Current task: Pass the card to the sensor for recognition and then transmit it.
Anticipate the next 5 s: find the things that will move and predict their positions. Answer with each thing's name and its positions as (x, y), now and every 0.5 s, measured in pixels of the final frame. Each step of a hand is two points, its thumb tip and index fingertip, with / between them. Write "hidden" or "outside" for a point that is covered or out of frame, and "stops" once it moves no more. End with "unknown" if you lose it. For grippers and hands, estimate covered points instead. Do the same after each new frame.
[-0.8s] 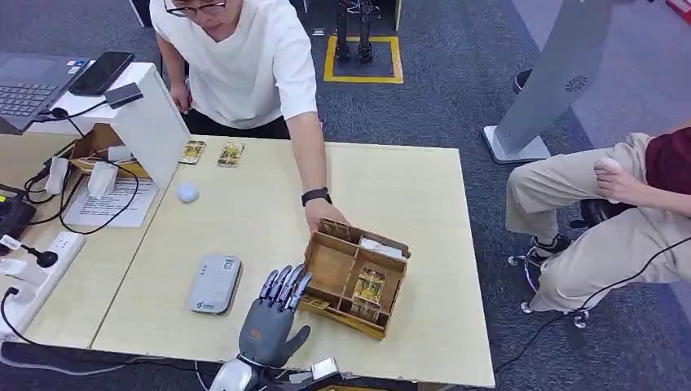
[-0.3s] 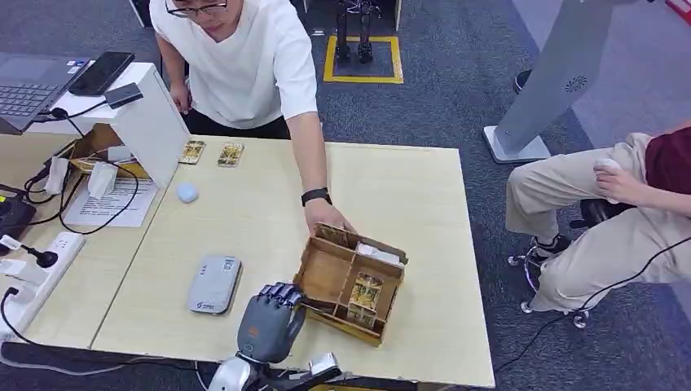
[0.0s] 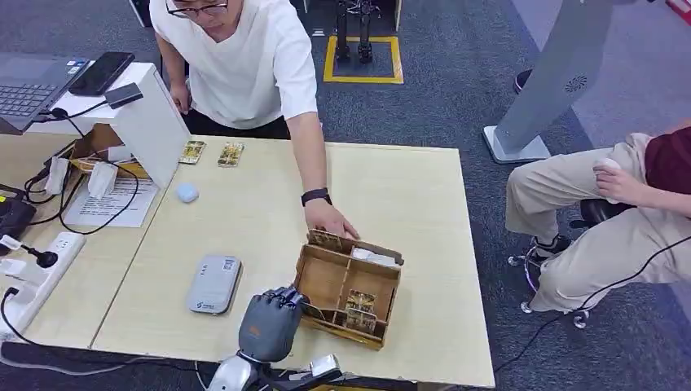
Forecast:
yellow printed card: (308, 310) (307, 309) (302, 294) (286, 268) (258, 214) (235, 171) (214, 153) (198, 145) (192, 151) stops
white handheld controller: (608, 172) (615, 161) (621, 145) (620, 122) (609, 107) (611, 109) (636, 115) (659, 124) (674, 132) (677, 136) (677, 137)
robot hand: (300, 309)/(304, 297) (297, 307)/(302, 296) (285, 286)/(295, 280) (266, 261)/(277, 254) (240, 215)/(248, 205) (232, 183)/(227, 170) (248, 187)/(213, 167) (256, 200)/(199, 166) (235, 213)/(192, 176) (194, 211)/(193, 196) (175, 214)/(187, 204)
human hand with wristwatch on the right: (314, 238)/(358, 239) (314, 238)/(358, 239) (314, 238)/(358, 239) (302, 218)/(327, 231) (273, 183)/(272, 201) (247, 161)/(239, 172) (224, 146)/(218, 152) (202, 141)/(197, 148) (186, 145)/(184, 162) (212, 154)/(216, 167) (259, 167)/(266, 172)
seated operator's hand: (598, 165)/(595, 175) (606, 156)/(601, 165) (625, 138)/(606, 148) (635, 112)/(605, 123) (624, 95)/(593, 108) (626, 97)/(595, 110) (652, 104)/(618, 117) (667, 116)/(640, 129) (670, 130)/(653, 142) (675, 134)/(656, 145) (676, 135)/(656, 147)

